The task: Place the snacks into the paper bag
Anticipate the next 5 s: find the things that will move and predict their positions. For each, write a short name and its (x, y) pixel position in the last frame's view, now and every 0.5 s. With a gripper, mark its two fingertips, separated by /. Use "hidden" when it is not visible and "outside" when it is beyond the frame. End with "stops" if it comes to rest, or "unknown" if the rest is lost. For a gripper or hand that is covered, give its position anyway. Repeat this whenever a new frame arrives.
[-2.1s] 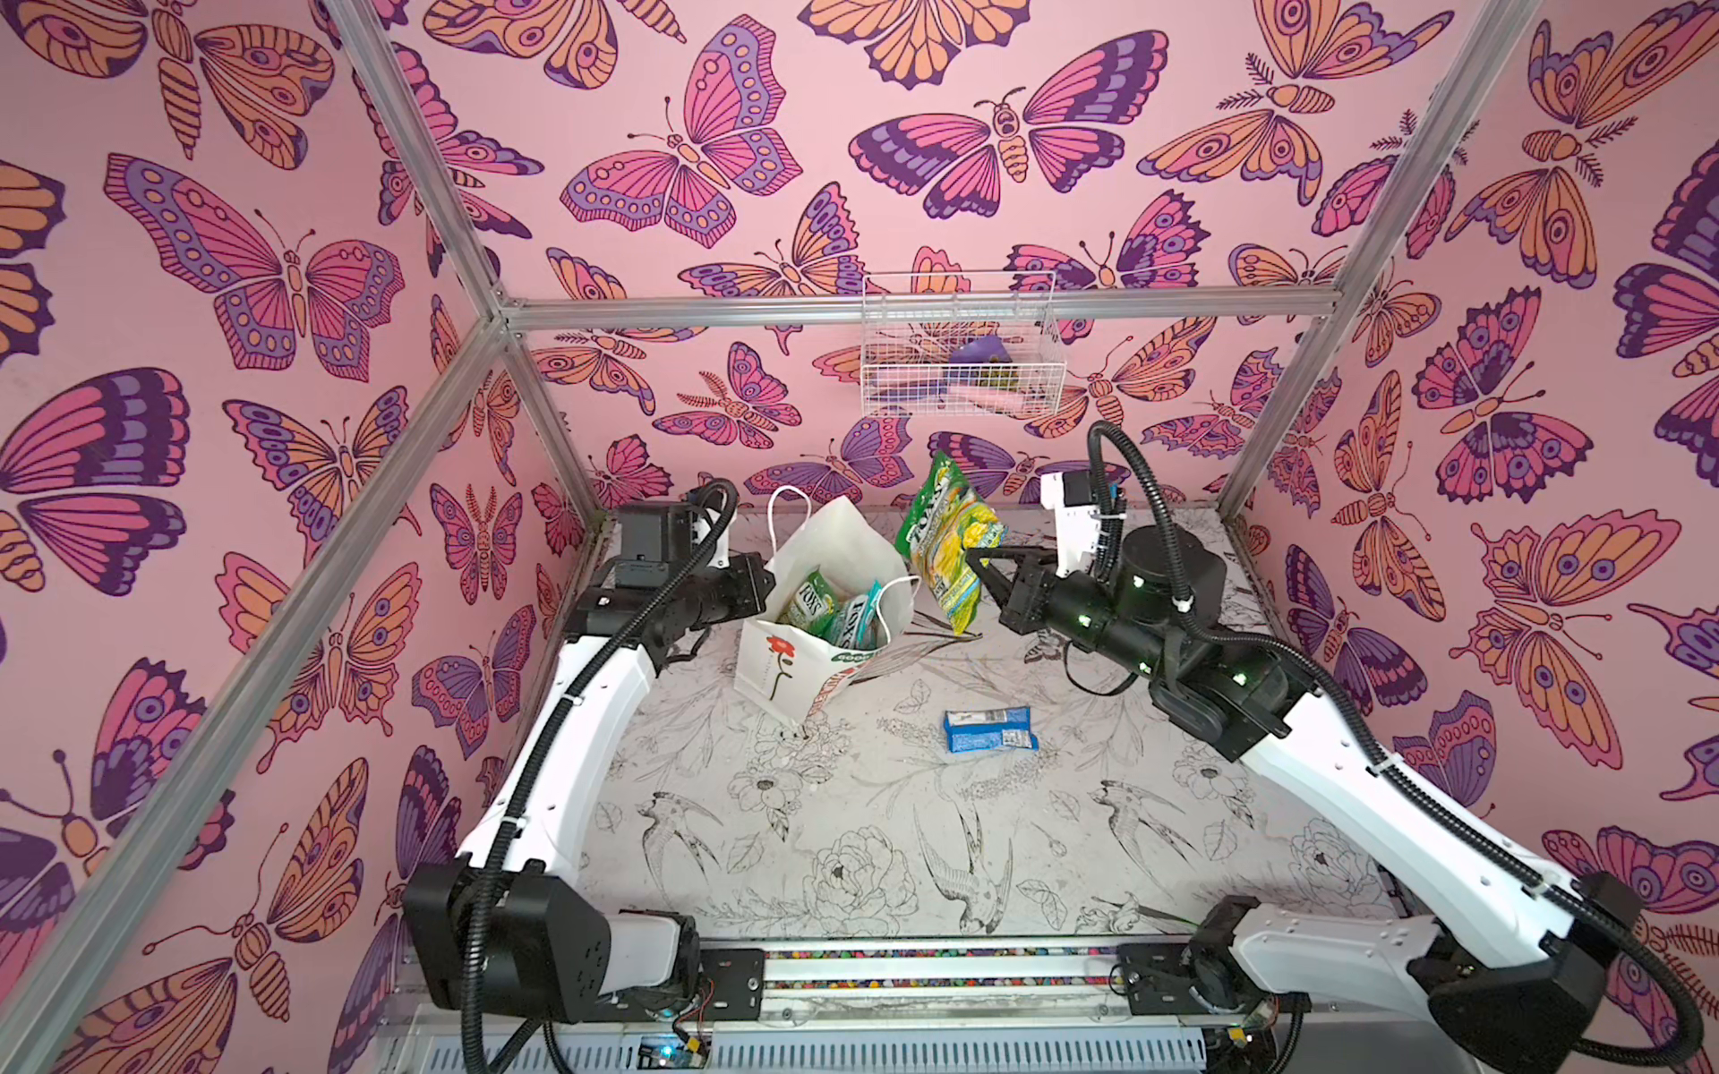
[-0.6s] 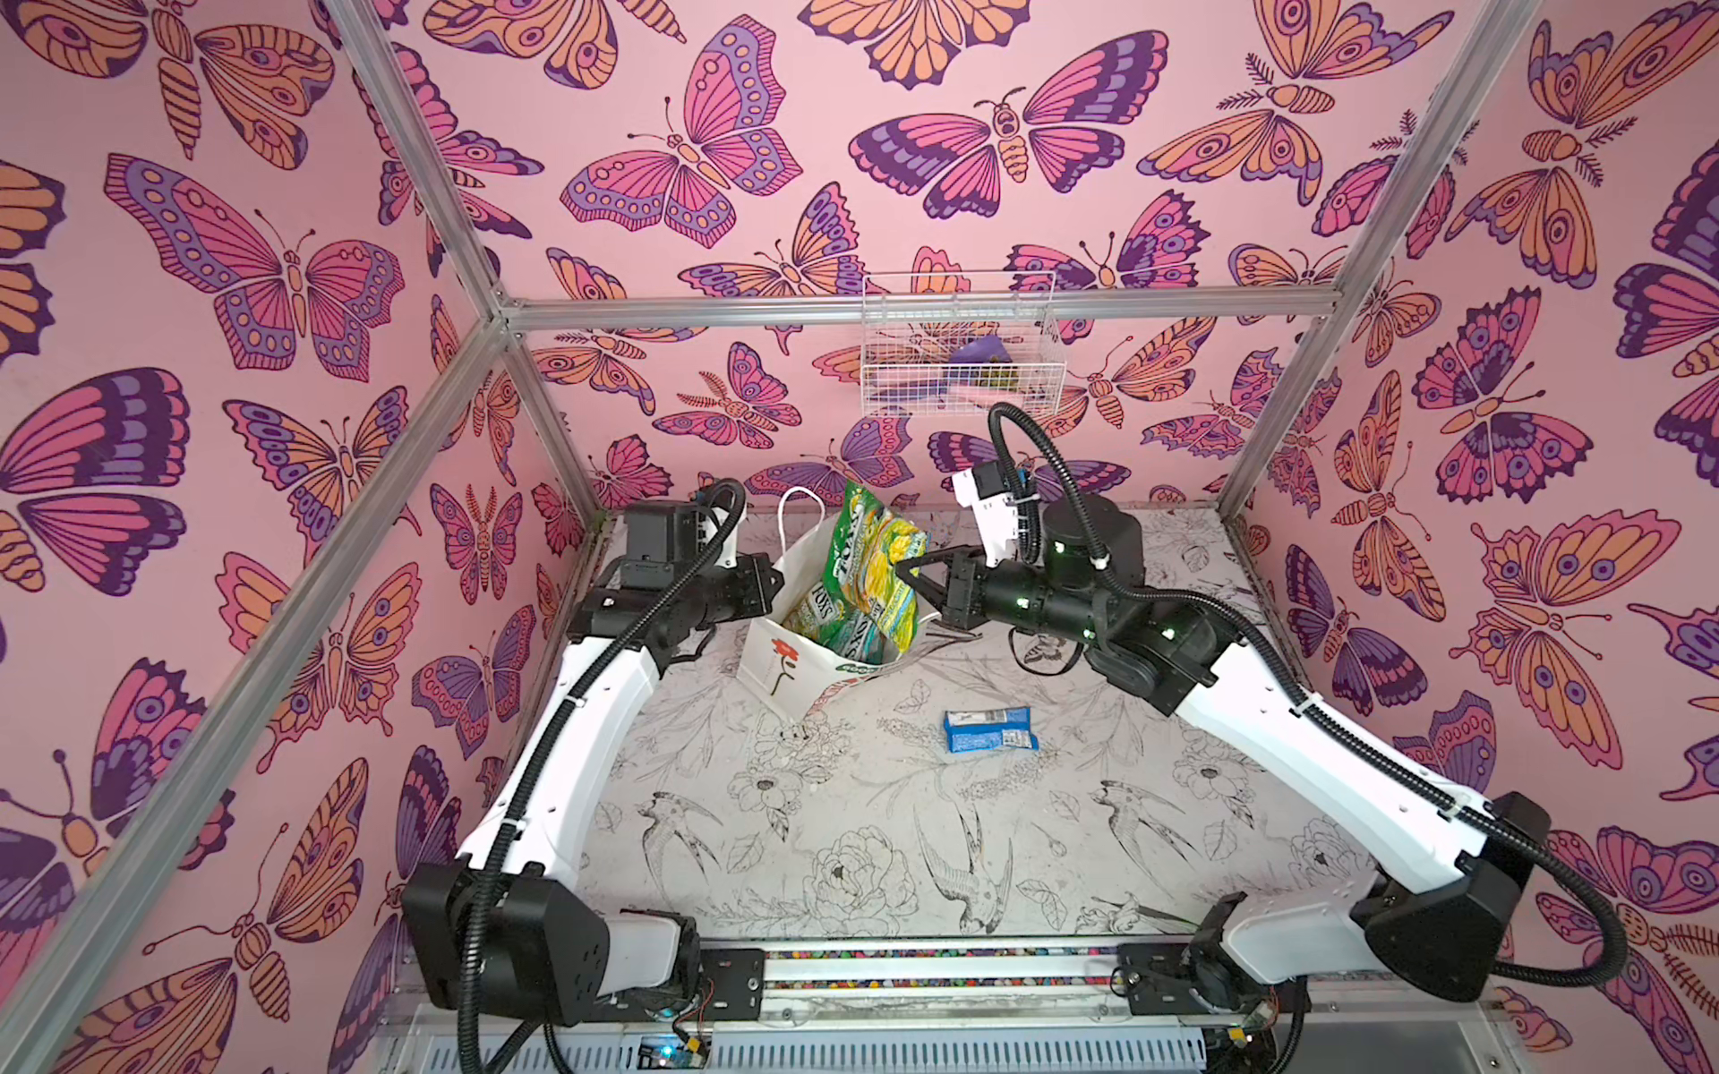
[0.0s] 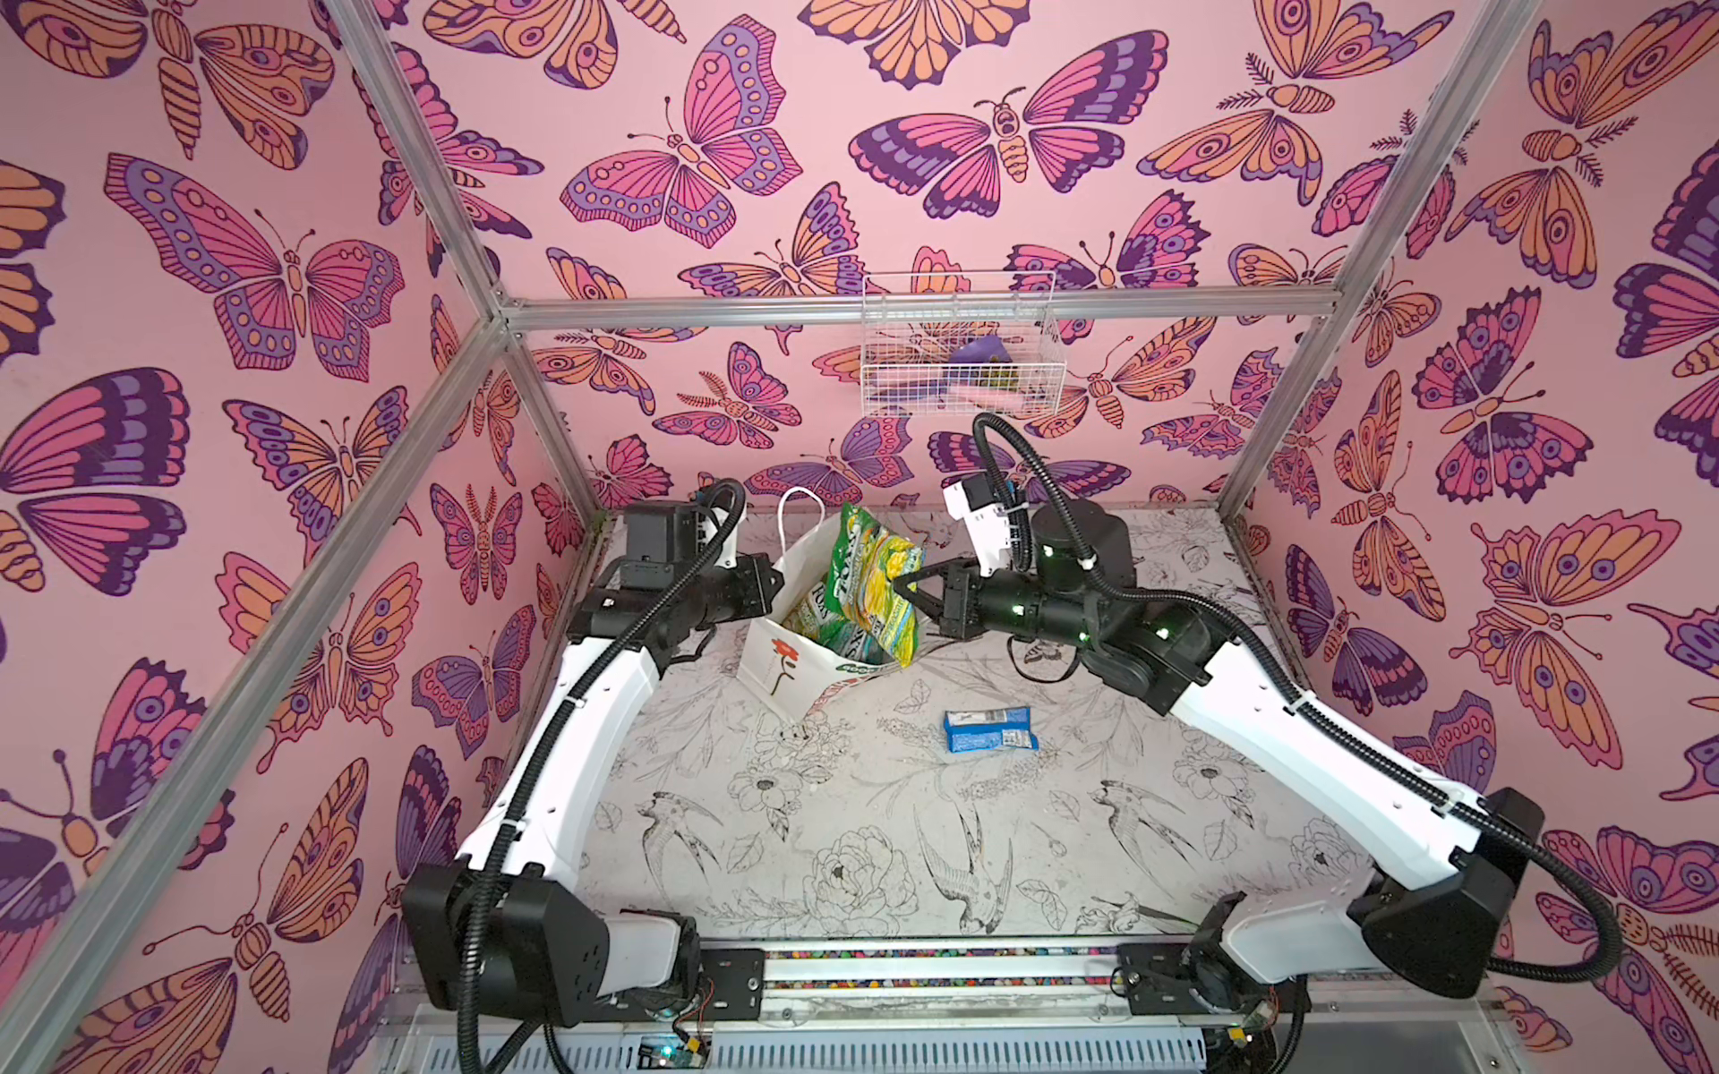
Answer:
green and yellow snack bag: (873, 583) (867, 599) (865, 604) (863, 606) (861, 608) (859, 610) (845, 623) stops
right gripper: (892, 580)/(892, 588) (883, 593)/(883, 601) (878, 591)/(878, 599) (875, 591)/(875, 599) (873, 591)/(873, 599) (869, 590)/(870, 598) (859, 574)/(863, 588) (858, 570)/(863, 587) (893, 603)/(896, 619) (935, 642)/(935, 658) (900, 623)/(902, 634)

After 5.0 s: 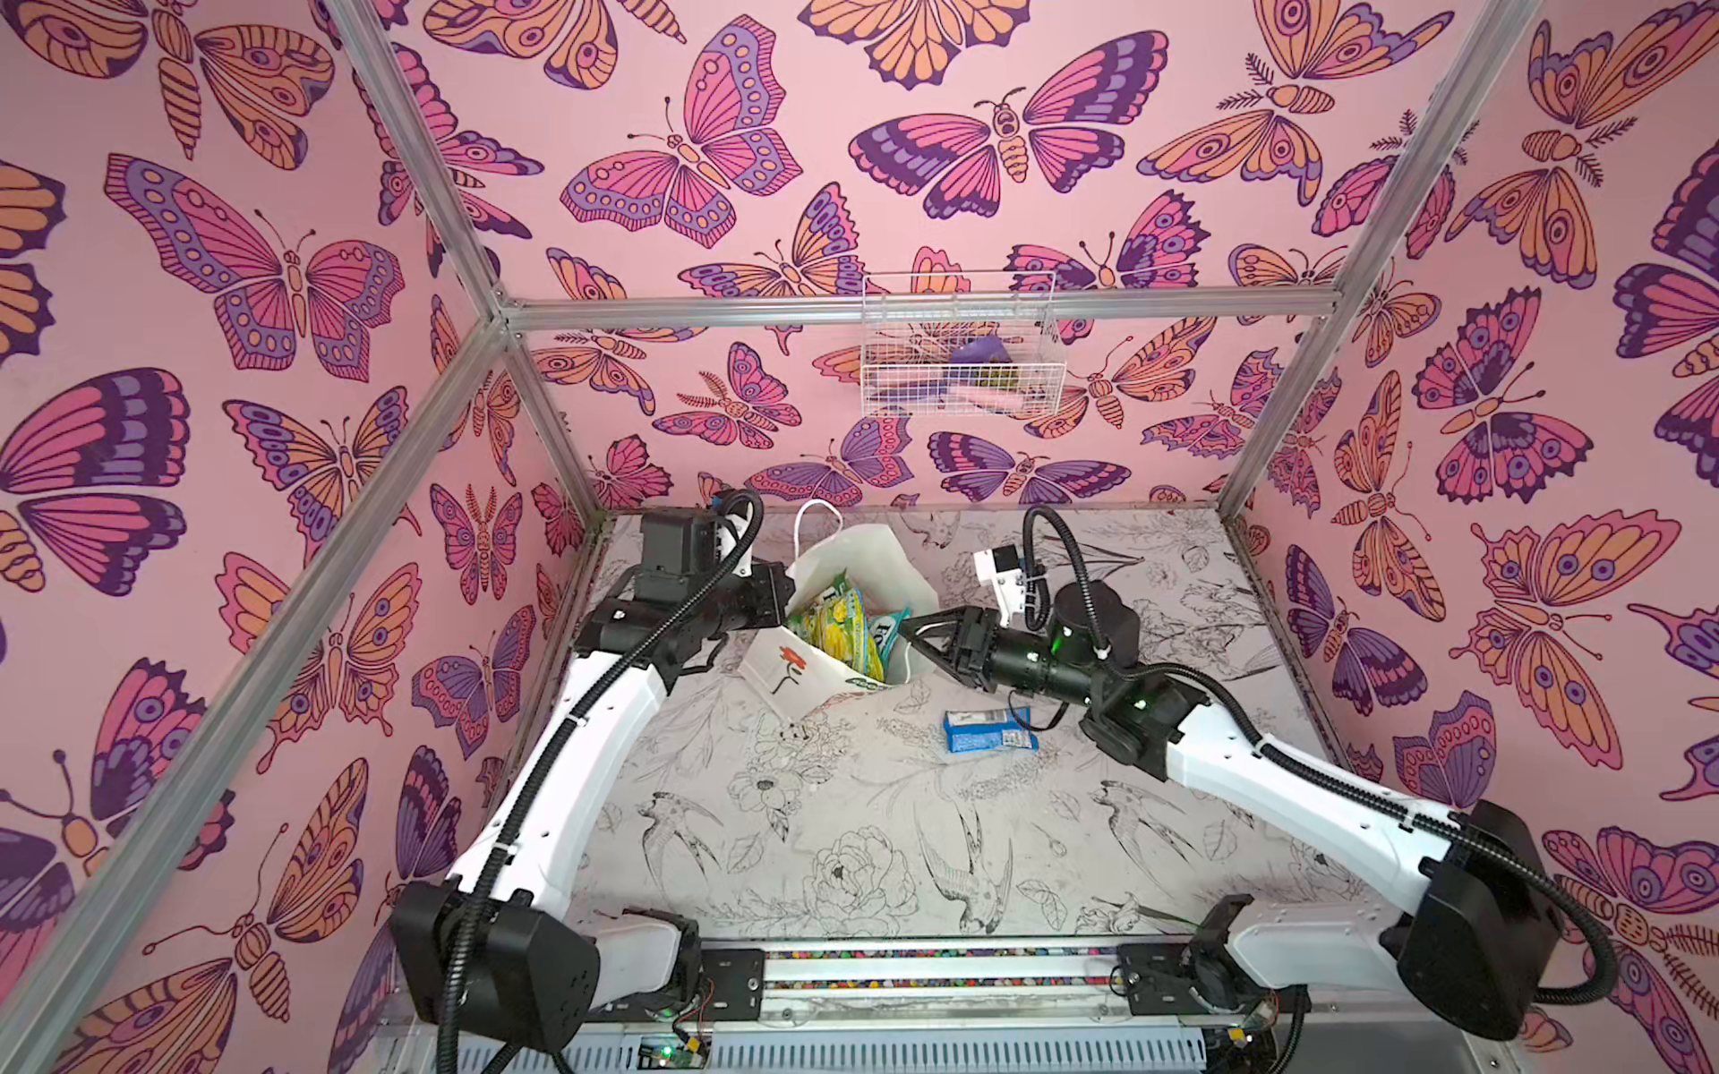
white paper bag with red flower: (838, 620) (831, 627) (825, 634) (833, 637) (846, 639) (862, 641) (867, 639) (876, 636) (880, 636) (845, 641) (835, 639)
left gripper: (795, 580)/(795, 591) (798, 562)/(796, 575) (800, 544)/(797, 560) (789, 529)/(788, 544) (784, 516)/(784, 527) (790, 511)/(790, 519) (795, 518)/(795, 527) (796, 528)/(796, 538) (780, 534)/(780, 543) (750, 537)/(750, 547) (758, 544)/(758, 554)
right gripper: (900, 623)/(902, 634) (916, 610)/(918, 620) (933, 598)/(933, 606) (942, 591)/(942, 599) (951, 577)/(951, 585) (954, 567)/(954, 575) (951, 550)/(951, 558) (947, 536)/(947, 544) (954, 548)/(953, 557) (993, 569)/(989, 583) (1012, 638)/(1003, 653)

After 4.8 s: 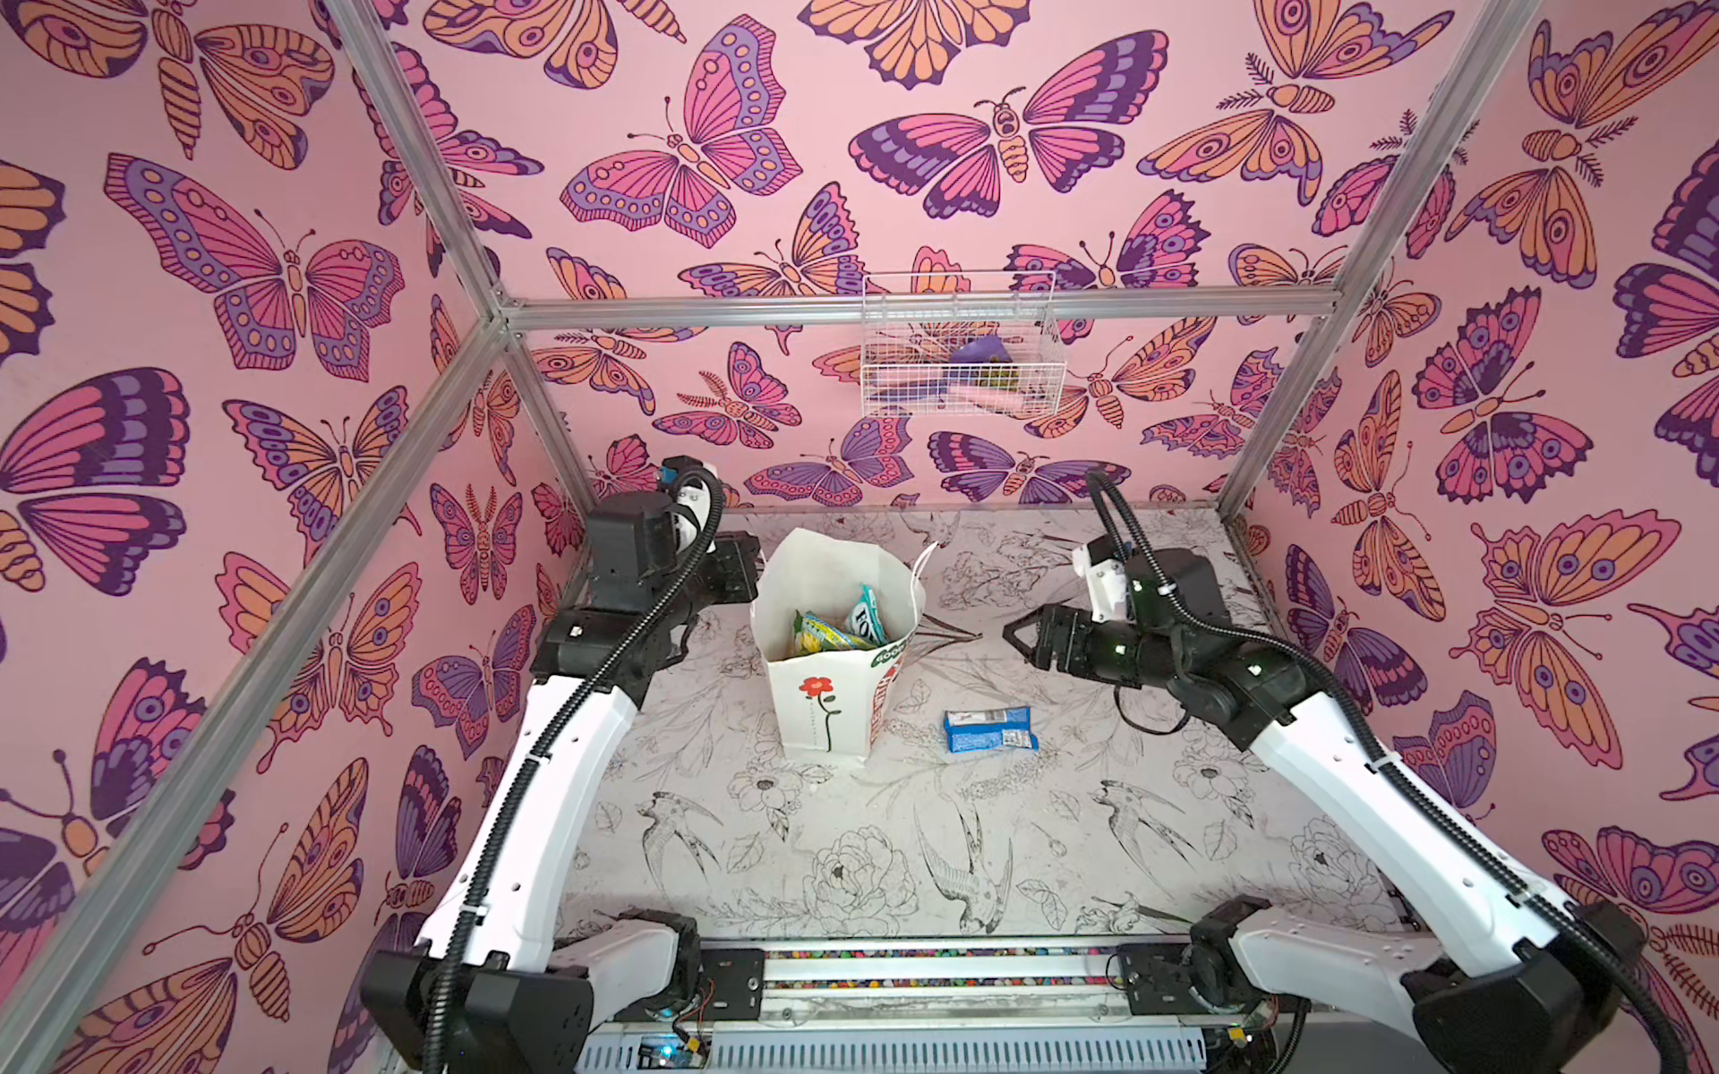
right gripper: (1013, 623)/(1005, 636) (1011, 667)/(1001, 686) (1015, 692)/(1002, 714) (1018, 704)/(1005, 724) (1018, 710)/(1007, 728) (1020, 712)/(1013, 728) (1021, 707)/(1014, 723) (1014, 706)/(1004, 723) (1013, 713)/(1004, 730) (1015, 719)/(1010, 728) (1020, 697)/(1017, 705)

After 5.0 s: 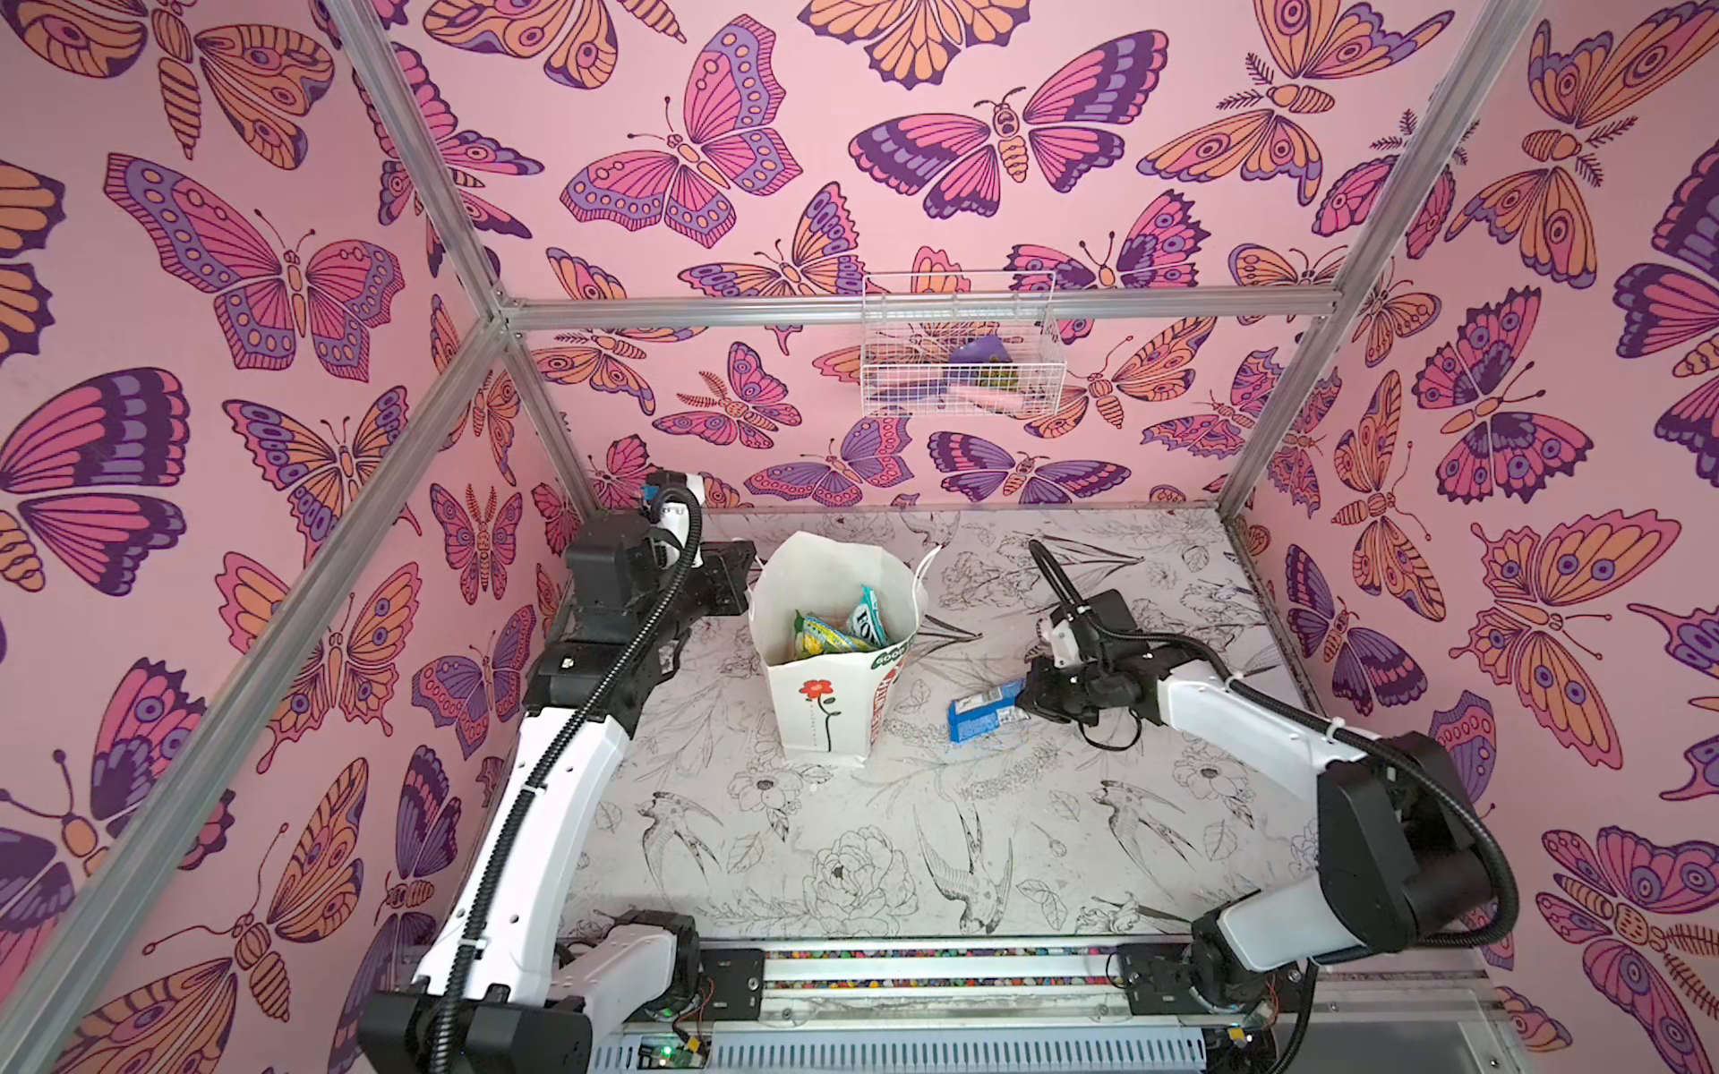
blue snack packet: (988, 709) (994, 687) (999, 666) (1002, 634) (1008, 604) (1011, 576) (999, 557) (972, 535) (939, 531) (916, 544) (901, 554)
right gripper: (1021, 695)/(1018, 703) (1026, 674)/(1023, 682) (1031, 658)/(1029, 666) (1037, 628)/(1037, 636) (1046, 598)/(1046, 606) (1051, 571)/(1051, 579) (1040, 552)/(1040, 560) (1019, 534)/(1019, 542) (986, 529)/(986, 538) (959, 538)/(959, 546) (941, 546)/(941, 554)

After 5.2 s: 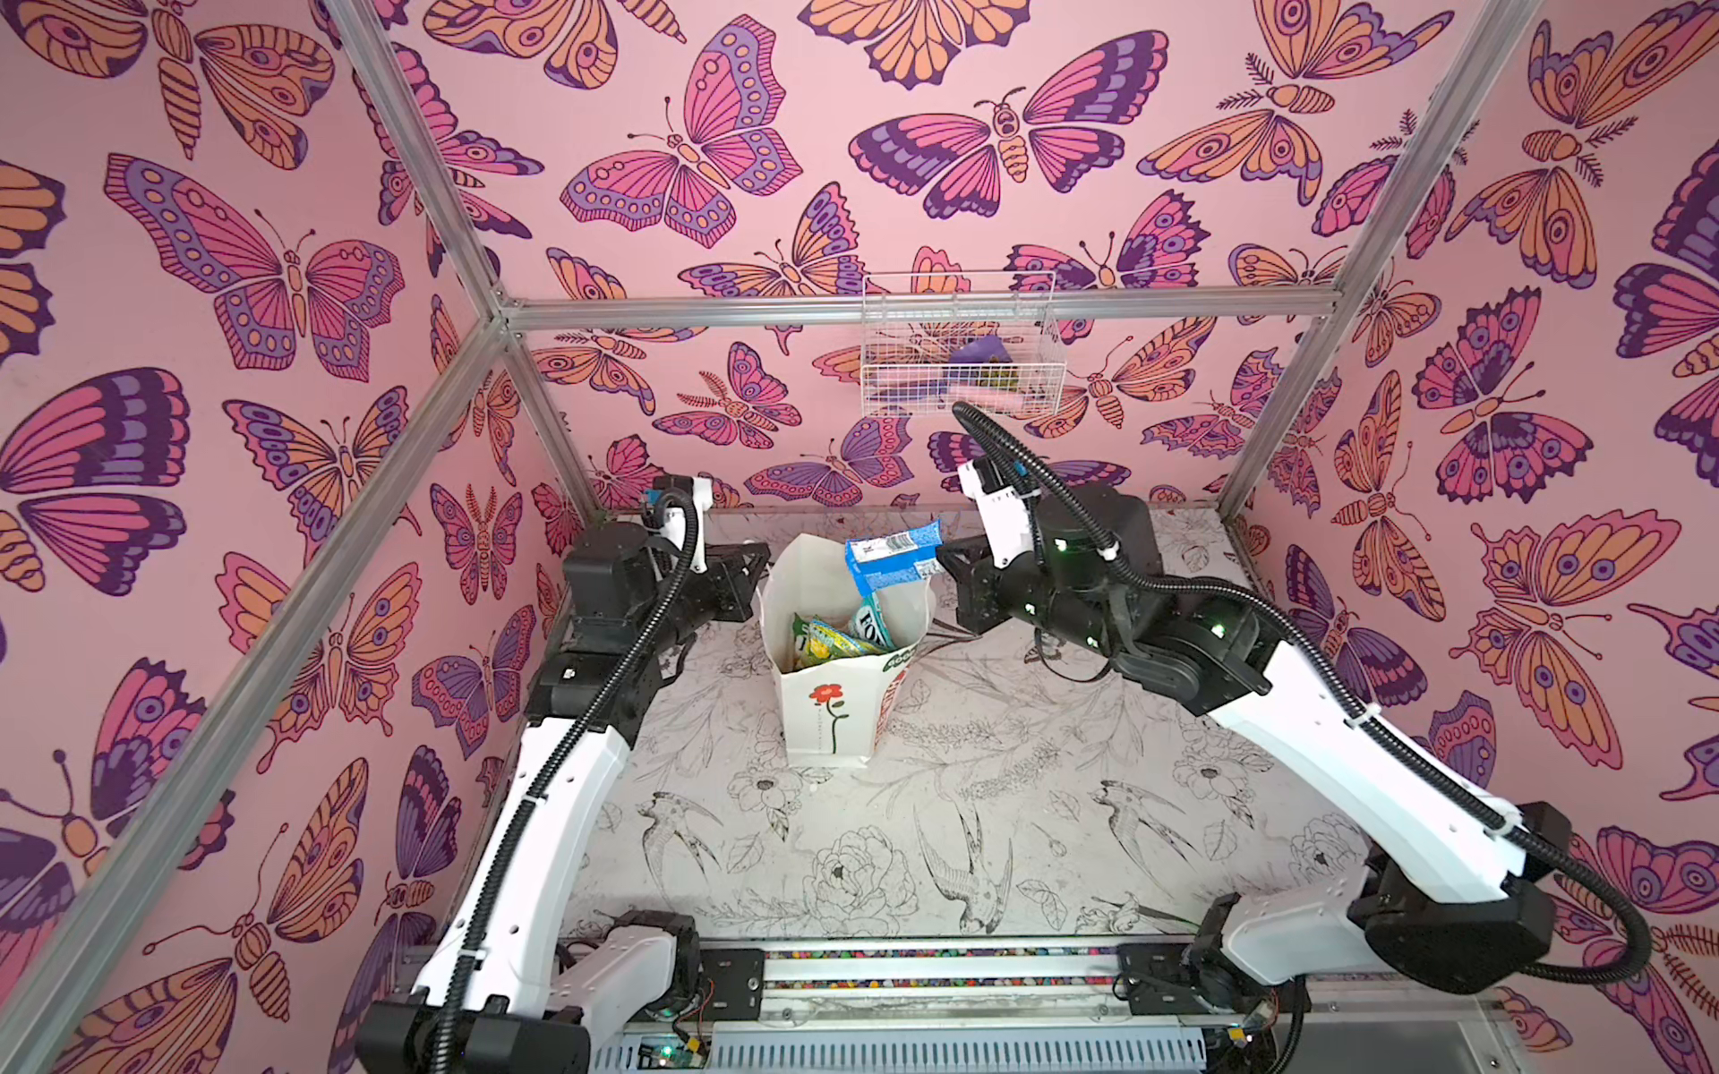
white paper bag with red flower: (843, 642) (846, 644) (846, 644) (846, 644) (846, 644) (846, 644) (848, 644) (853, 643) (858, 642) (885, 640) (914, 633)
green and yellow snack bag: (835, 650) (838, 652) (838, 652) (838, 652) (838, 652) (838, 652) (840, 652) (845, 651) (850, 650) (876, 647) (901, 638)
left gripper: (768, 548)/(768, 556) (768, 548)/(768, 556) (768, 548)/(768, 556) (768, 548)/(768, 556) (768, 548)/(768, 556) (768, 549)/(768, 557) (772, 549)/(772, 557) (780, 546)/(780, 554) (789, 544)/(789, 552) (815, 539)/(815, 547) (846, 529)/(846, 537)
right gripper: (935, 548)/(935, 556) (924, 540)/(924, 548) (919, 545)/(919, 553) (911, 548)/(911, 556) (916, 545)/(894, 561) (931, 547)/(911, 565) (940, 547)/(924, 565) (940, 546)/(931, 560) (940, 545)/(937, 555) (971, 542)/(971, 550) (1007, 536)/(1007, 545)

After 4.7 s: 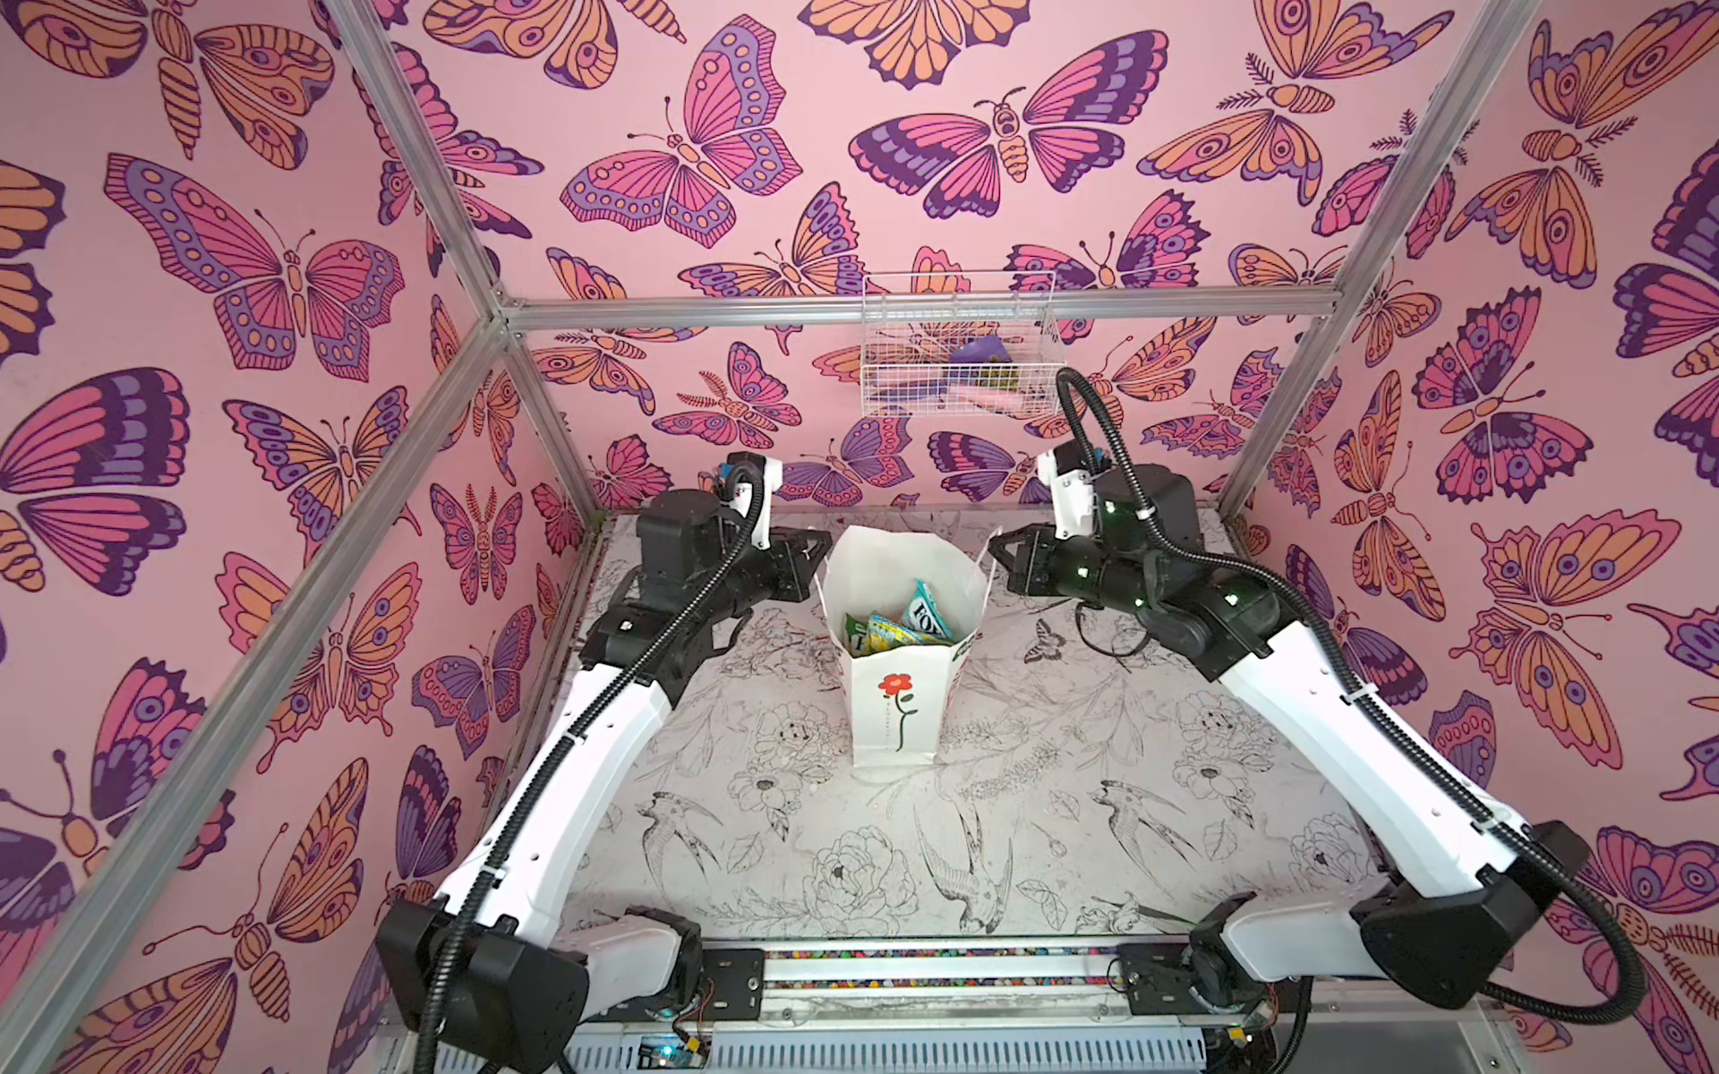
white paper bag with red flower: (902, 639) (921, 628) (935, 626) stops
left gripper: (830, 537)/(830, 545) (857, 524)/(857, 532) (865, 521)/(865, 529) (869, 521)/(860, 530) (870, 521)/(849, 532) (836, 544)/(812, 551) (807, 566)/(781, 571) (793, 586)/(764, 591) (783, 601)/(754, 607) (775, 618)/(745, 622) (768, 644)/(736, 647)
right gripper: (991, 540)/(991, 548) (1018, 534)/(1018, 542) (1031, 529)/(1031, 537) (1036, 528)/(1029, 537) (1042, 526)/(1026, 537) (1065, 551)/(1047, 558) (1086, 574)/(1065, 580) (1098, 594)/(1075, 599) (1106, 609)/(1079, 613) (1111, 622)/(1084, 625) (1120, 644)/(1091, 647)

